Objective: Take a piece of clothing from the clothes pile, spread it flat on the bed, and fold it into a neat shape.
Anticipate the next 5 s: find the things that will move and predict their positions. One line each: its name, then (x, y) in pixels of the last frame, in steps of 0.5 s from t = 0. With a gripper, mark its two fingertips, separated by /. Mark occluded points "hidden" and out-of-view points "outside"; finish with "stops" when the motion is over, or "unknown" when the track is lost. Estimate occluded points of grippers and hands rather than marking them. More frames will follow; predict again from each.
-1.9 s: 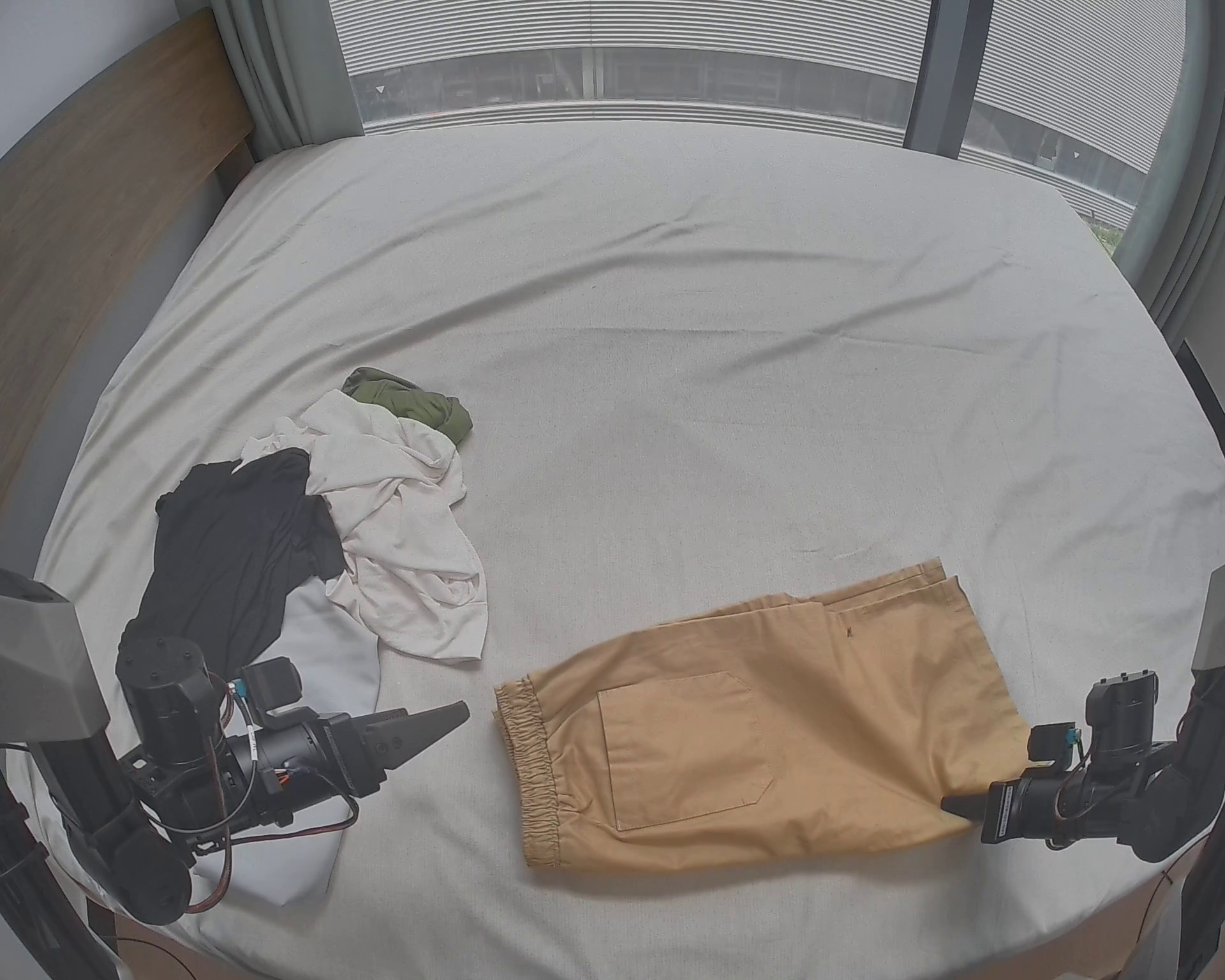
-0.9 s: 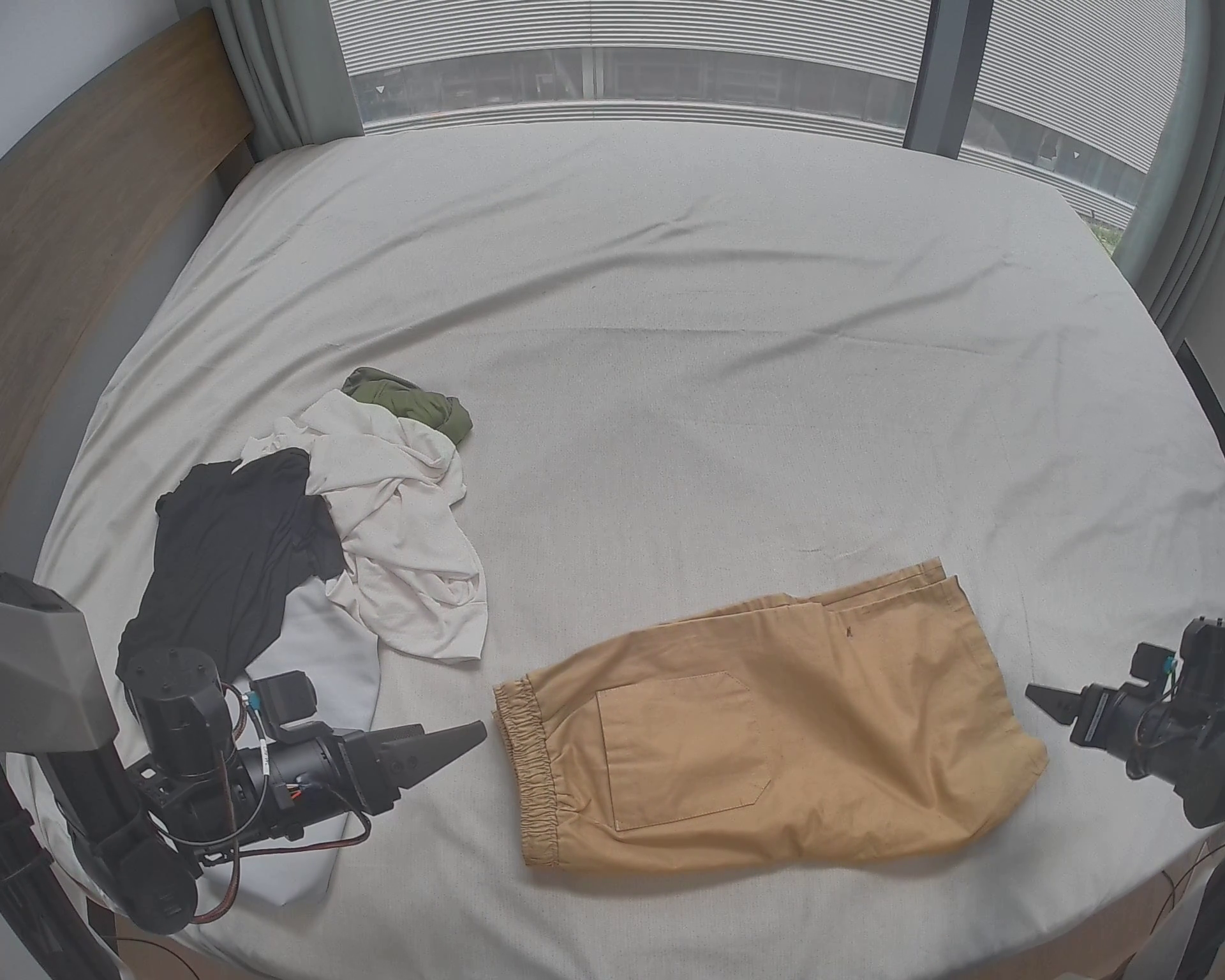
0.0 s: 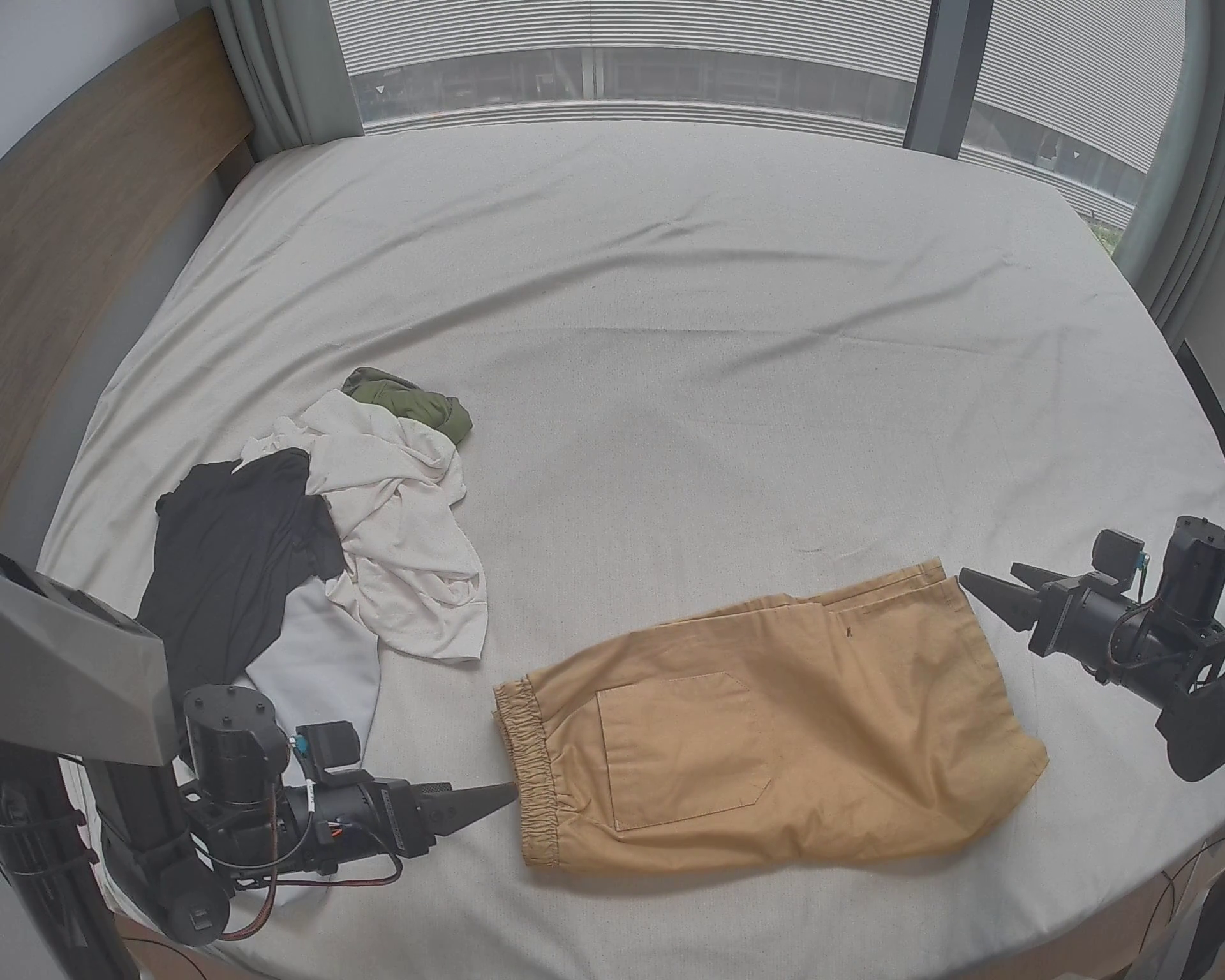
tan shorts: (769, 727) (769, 727) (769, 727) (769, 727) (769, 727) (759, 731) (724, 742) (678, 749) (652, 750) (641, 750) (674, 749)
robot's left gripper: (453, 789)/(516, 794) (481, 796)/(545, 799) (498, 793)/(561, 795) (530, 787)/(592, 782) (548, 789)/(603, 785) (544, 784)/(552, 783) (495, 785)/(503, 784) (433, 785)/(440, 782) (384, 753)/(390, 750) (417, 754)/(422, 752) (501, 752)/(508, 752)
robot's right gripper: (965, 569)/(1015, 563) (962, 569)/(1013, 562) (959, 572)/(1010, 565) (950, 579)/(1001, 570) (946, 585)/(998, 576) (941, 593)/(993, 584) (939, 597)/(991, 588) (930, 593)/(982, 580) stops

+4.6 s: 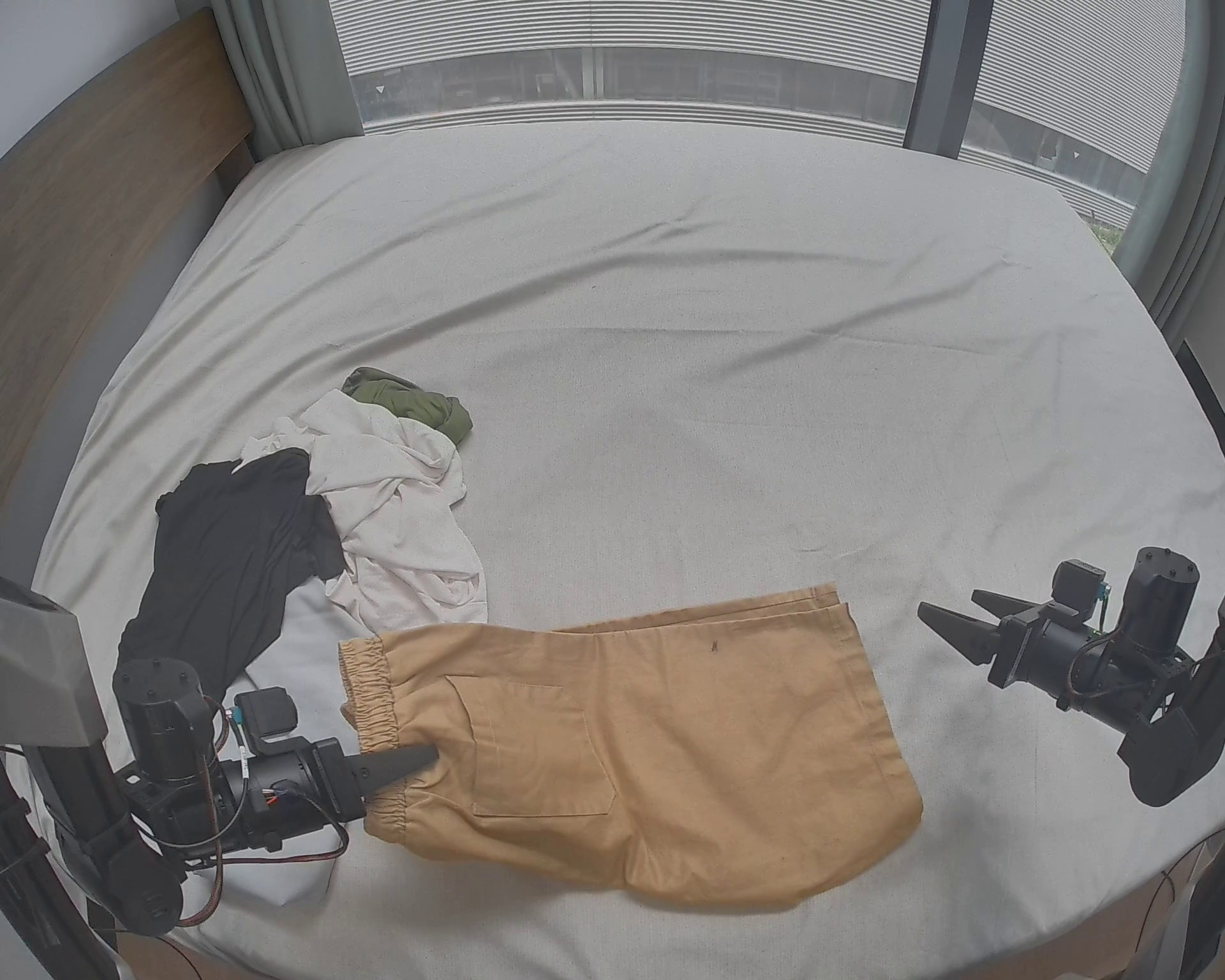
tan shorts: (645, 750) (681, 749) (720, 746) (747, 743) (759, 745) (766, 748) (767, 748) (772, 748) stops
robot's left gripper: (432, 751)/(438, 750) (520, 750)/(527, 751) (629, 737)/(638, 738) (701, 727)/(710, 727) (774, 742)/(784, 742) (810, 760)/(820, 760) (811, 769)/(821, 769) (785, 762)/(852, 761) (766, 750)/(846, 746) (609, 705)/(687, 711) (442, 680)/(502, 704)
robot's right gripper: (924, 603)/(977, 590) (924, 600)/(977, 587) (925, 599)/(977, 586) (923, 599)/(975, 586) (926, 592)/(978, 578) (925, 591)/(978, 577) (927, 589)/(979, 575) (927, 588)/(980, 574) (927, 590)/(979, 576) (919, 617)/(972, 601) (917, 670)/(970, 657)

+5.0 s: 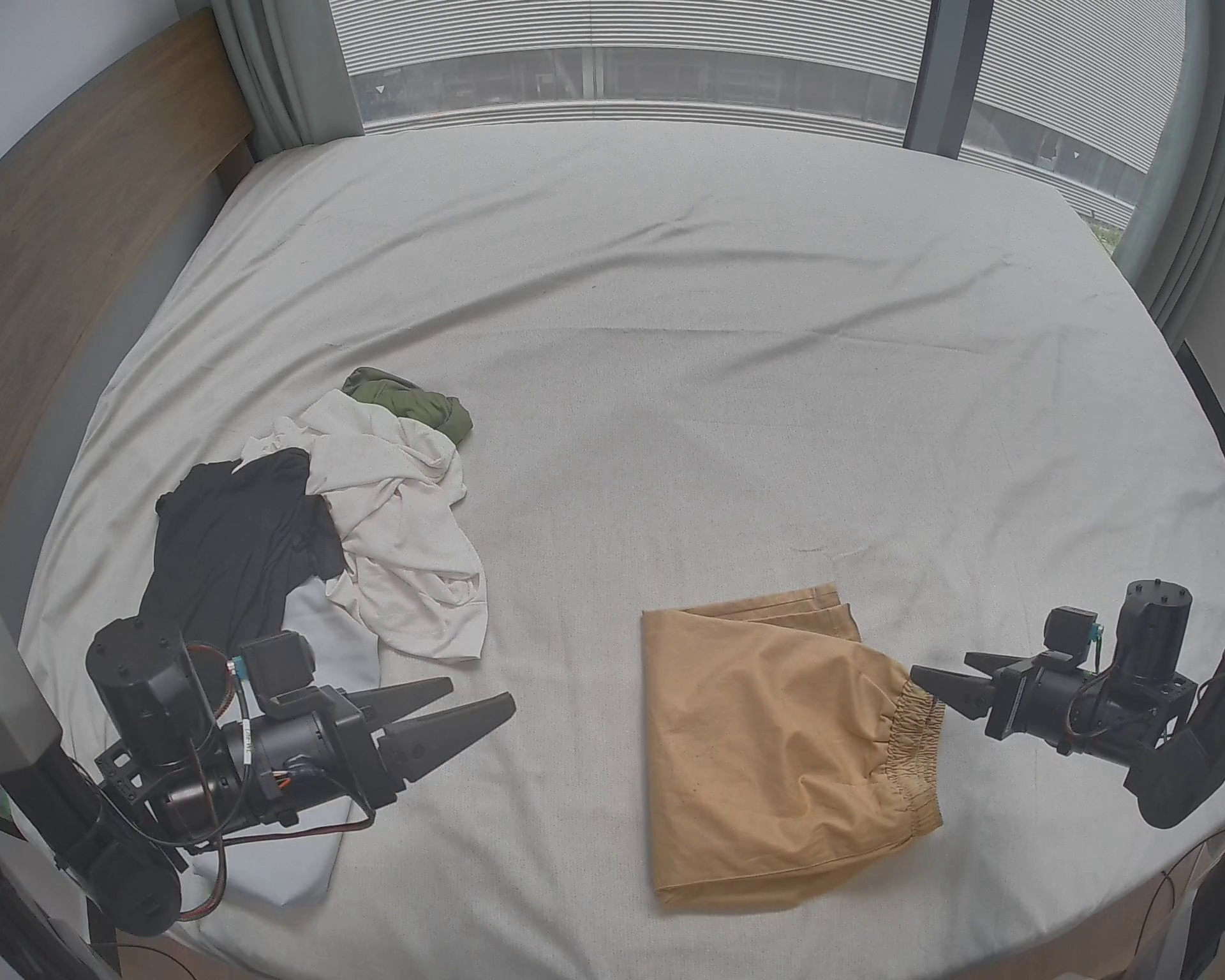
tan shorts: (779, 748) (779, 748) (779, 748) (779, 748) (779, 748) (779, 748) (777, 747) (776, 733) (784, 699) (797, 622) (803, 535)
robot's left gripper: (442, 680)/(502, 704) (419, 699)/(483, 735) (418, 714)/(483, 746) (416, 716)/(481, 747) (415, 716)/(480, 748) (415, 715)/(480, 747) (413, 711)/(479, 743) (406, 696)/(471, 730) (400, 687)/(465, 721) (393, 681)/(460, 724) (387, 683)/(457, 737)
robot's right gripper: (917, 670)/(970, 657) (910, 748)/(964, 734) (887, 787)/(943, 773) (851, 811)/(908, 792) (816, 815)/(871, 799) (822, 821)/(859, 811) (830, 813)/(842, 809) (840, 747)/(849, 745) (843, 671)/(850, 668) (851, 575)/(857, 574) (850, 479)/(856, 484)

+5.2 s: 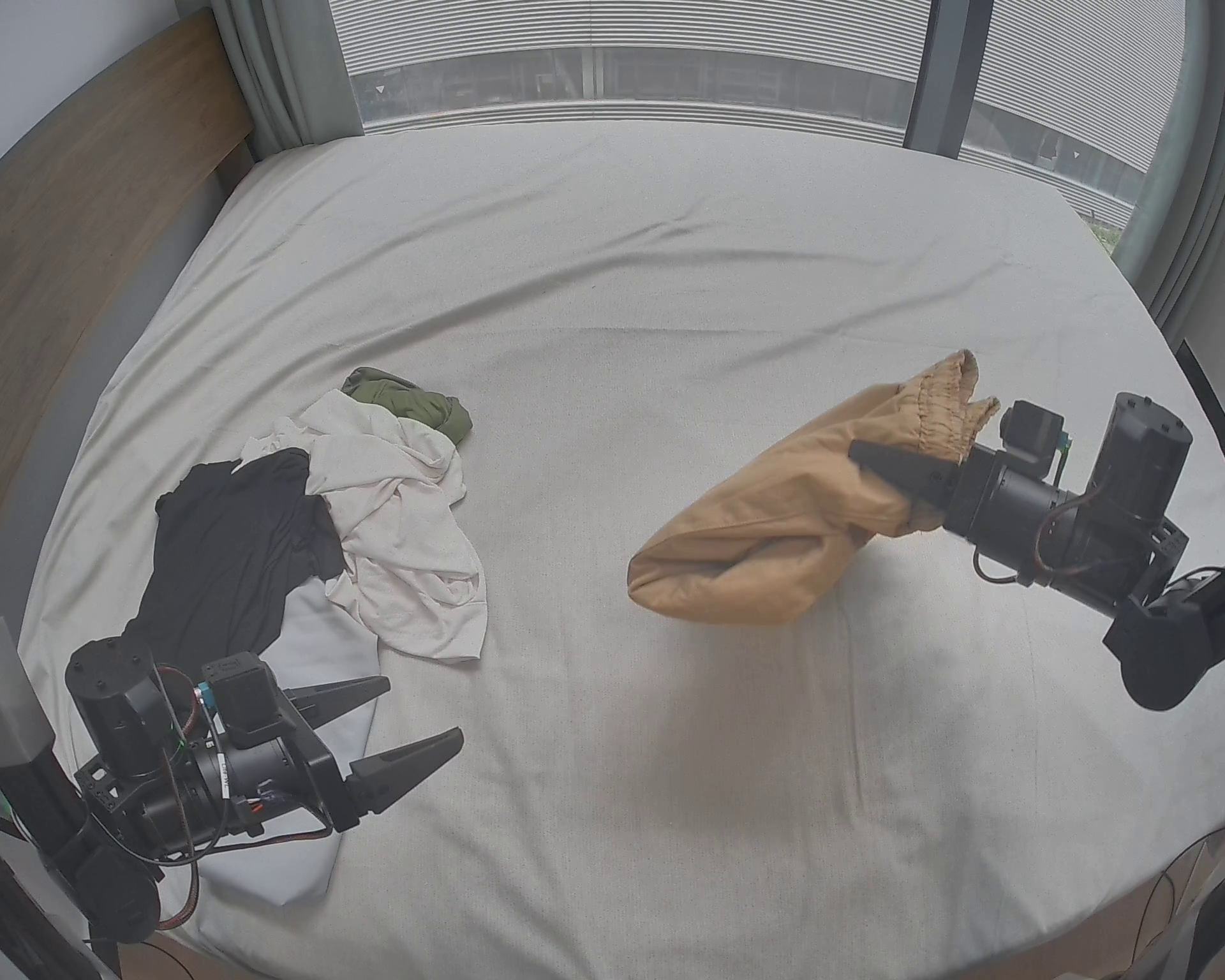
tan shorts: (804, 500) (787, 398) (763, 319) (733, 323) (714, 418) (721, 429) (729, 441) (735, 450) stops
robot's left gripper: (386, 682)/(456, 736) (386, 682)/(456, 736) (386, 687)/(454, 739) (384, 695)/(452, 745) (382, 695)/(449, 745) (382, 694)/(449, 744) (380, 690)/(446, 740) (377, 671)/(423, 727) (300, 716)/(311, 813) (234, 829)/(247, 962) (188, 882)/outside
robot's right gripper: (856, 428)/(863, 435) (843, 308)/(851, 318) (804, 245)/(813, 255) (755, 287)/(765, 295) (747, 425)/(757, 431) (739, 476)/(784, 495) (793, 547)/(849, 563) (911, 487)/(958, 501) (1064, 494)/(1076, 493) (1146, 615)/(1140, 580) (1164, 761)/(1171, 698)

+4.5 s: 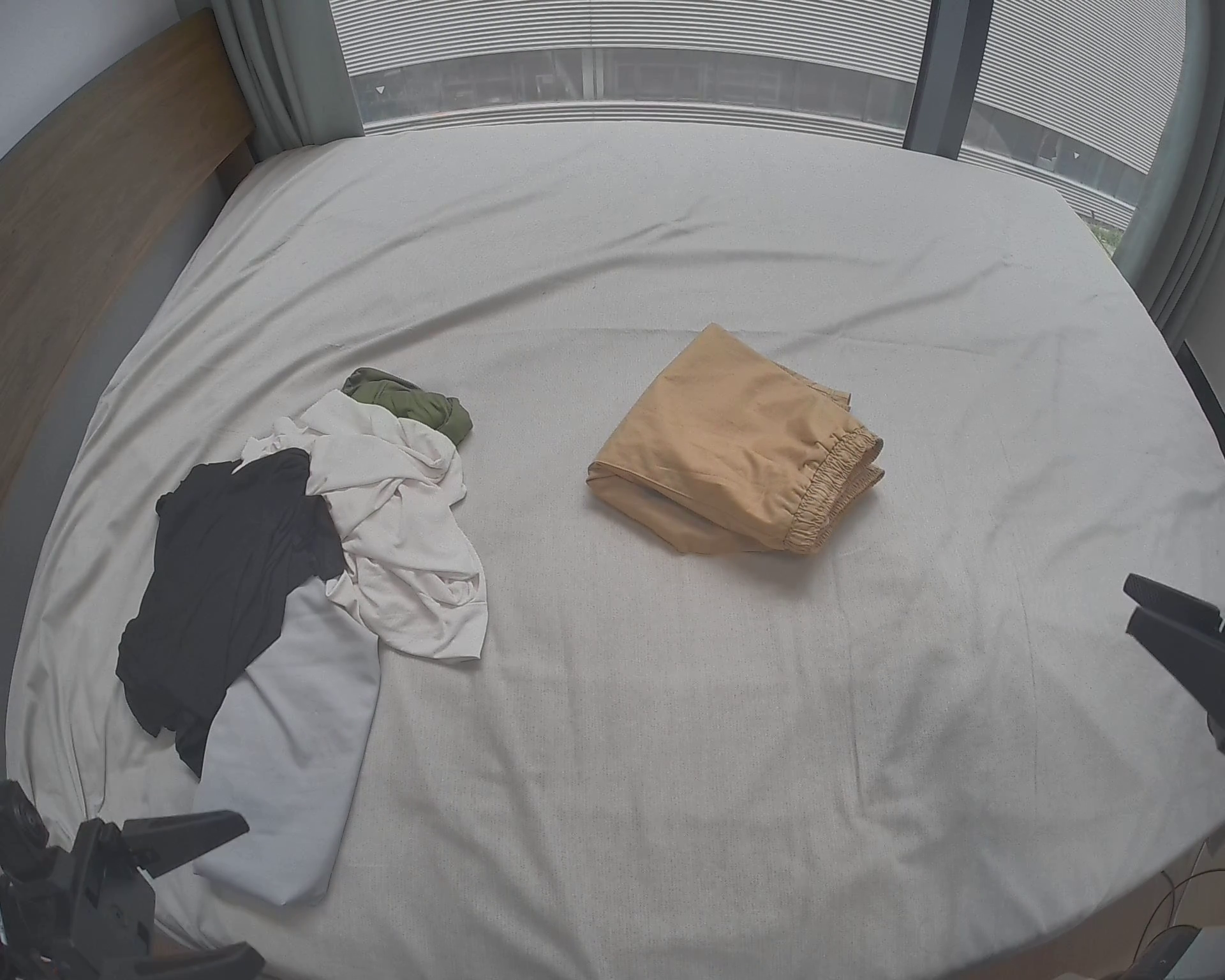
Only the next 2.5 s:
robot's left gripper: (234, 829)/(247, 962) (188, 882)/outside (164, 874)/outside (147, 865)/outside (60, 819)/(147, 868) (55, 819)/(141, 869)
robot's right gripper: (1146, 615)/(1140, 580) (1164, 761)/(1171, 698) (1154, 836)/(1187, 768) (1174, 788)/outside (1159, 812)/(1221, 773) (1155, 818)/(1219, 773)

